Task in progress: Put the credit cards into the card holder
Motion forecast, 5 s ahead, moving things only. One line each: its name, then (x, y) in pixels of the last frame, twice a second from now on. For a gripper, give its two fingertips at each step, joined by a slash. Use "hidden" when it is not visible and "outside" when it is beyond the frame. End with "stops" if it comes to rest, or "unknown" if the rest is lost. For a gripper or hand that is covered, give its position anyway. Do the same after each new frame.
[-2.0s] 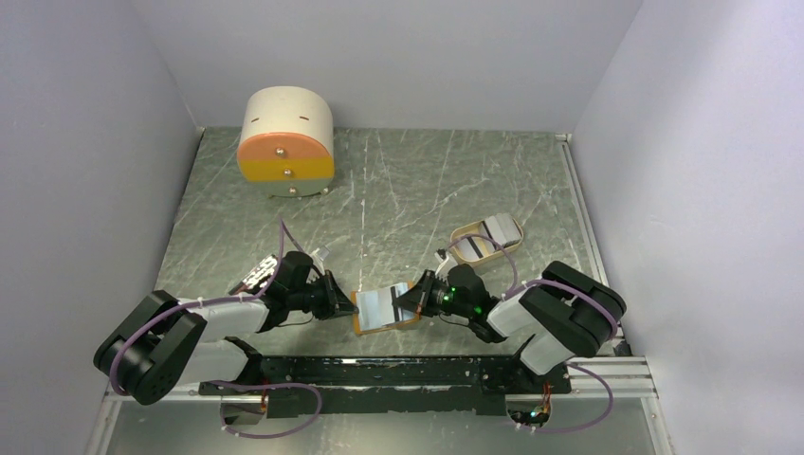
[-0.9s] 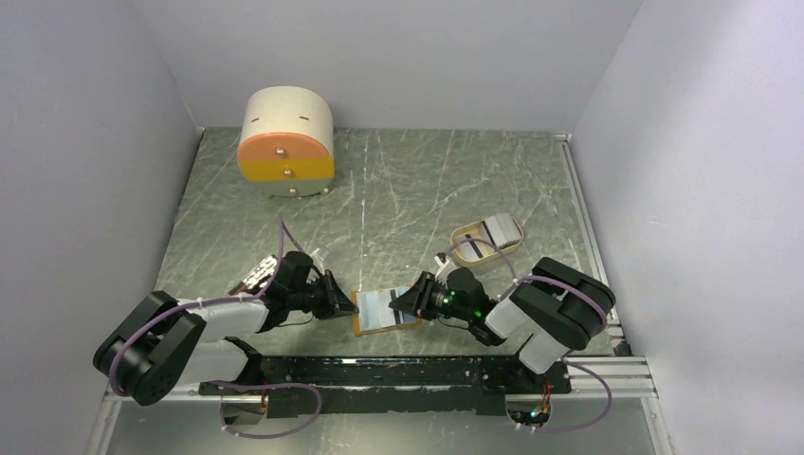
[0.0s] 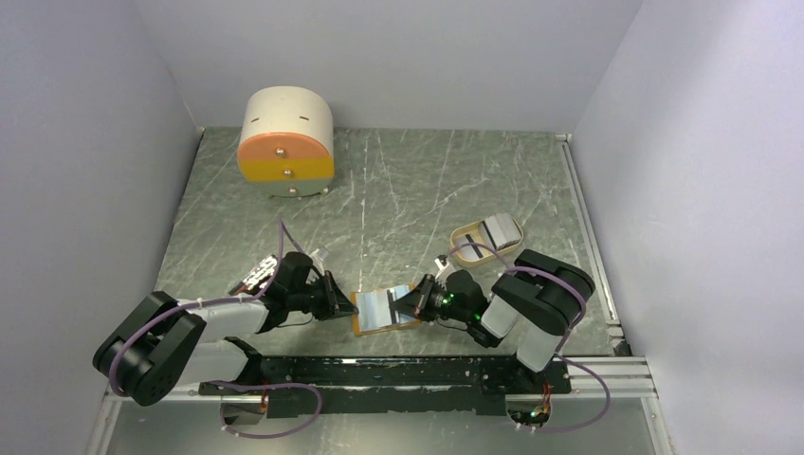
grey card with black stripe: (394, 305) (393, 307) (390, 308) (383, 309) (382, 309) stops
robot's right gripper: (391, 305)/(391, 305) (383, 304)/(390, 307) (378, 301)/(390, 303) (371, 303)/(383, 305) (368, 302)/(380, 304) (373, 306)/(386, 306) (367, 307)/(381, 307) (369, 307)/(382, 307) (371, 305)/(386, 305) (369, 306)/(383, 306) (377, 302)/(395, 300)

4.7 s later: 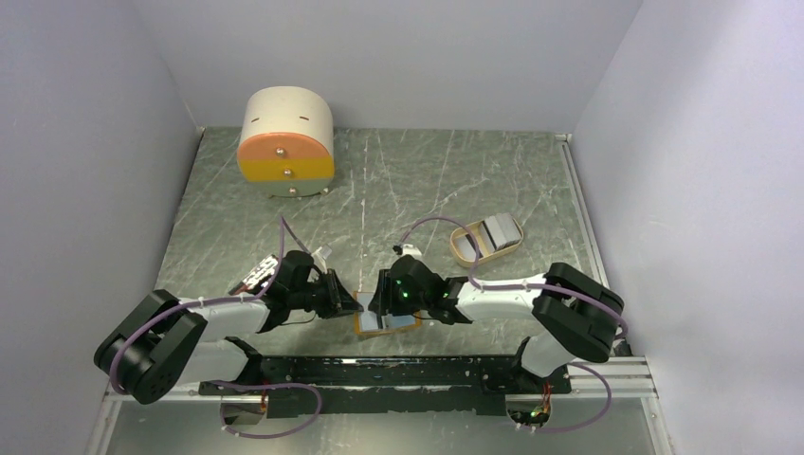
robot's right gripper: (369, 307)/(384, 306) (384, 299)/(403, 297) (393, 302)/(415, 299) (383, 294)/(404, 289) (382, 289)/(404, 284) (373, 305)/(395, 299) (380, 305)/(404, 299) stops

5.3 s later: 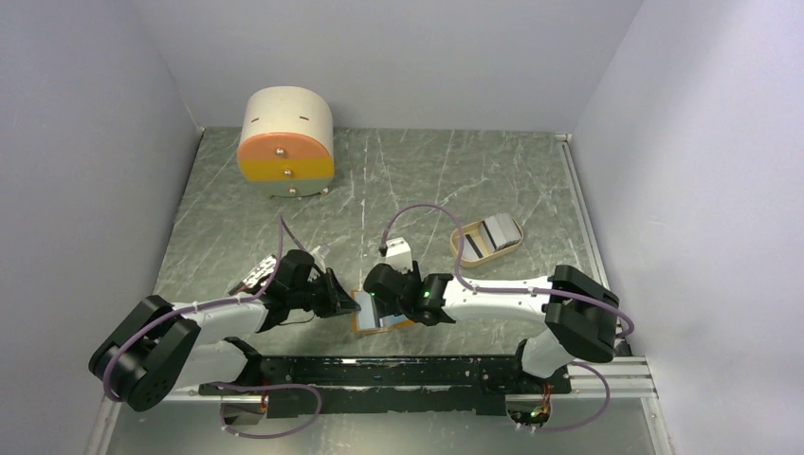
robot's right gripper: (381, 301)/(404, 294) (380, 301)/(406, 293) (380, 304)/(406, 296) (380, 305)/(403, 298) (368, 305)/(390, 298) (363, 309)/(384, 302) (361, 308)/(381, 302) (370, 308)/(385, 304) (371, 307)/(382, 304) (380, 282)/(395, 277) (402, 259)/(420, 254)

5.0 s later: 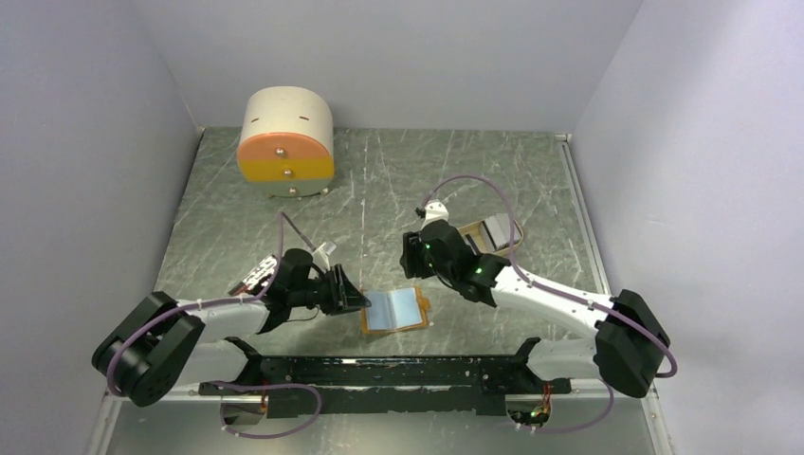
robot's right gripper: (402, 260)/(419, 256) (390, 301)/(401, 298) (382, 305)/(391, 303) (396, 252)/(416, 247) (462, 227)/(485, 223) (480, 236)/(501, 228) (485, 237)/(505, 229) (487, 238)/(504, 230) (489, 233)/(503, 228) (490, 233)/(497, 230) (489, 233)/(493, 231)

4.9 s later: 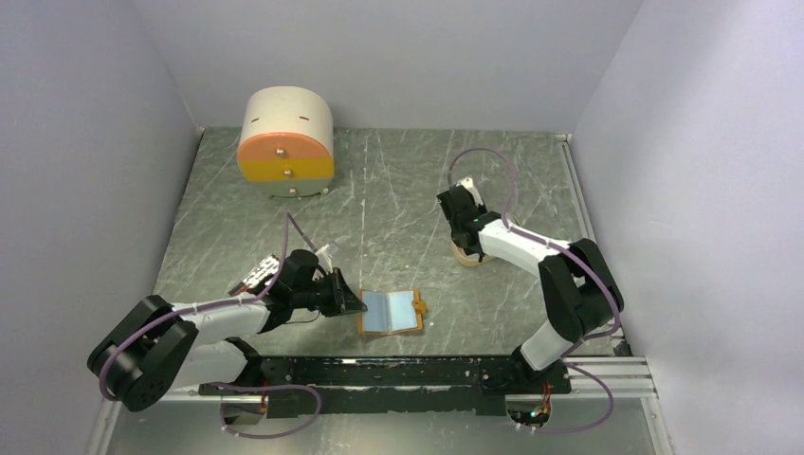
grey card with black stripe: (471, 248) (471, 248) hidden (423, 253) (386, 293) (392, 304) stops
robot's right gripper: (489, 232)/(494, 231) (487, 231)/(488, 230) (478, 225)/(478, 225) (425, 253)/(425, 253) (382, 294)/(382, 294) (389, 308)/(389, 308) stops

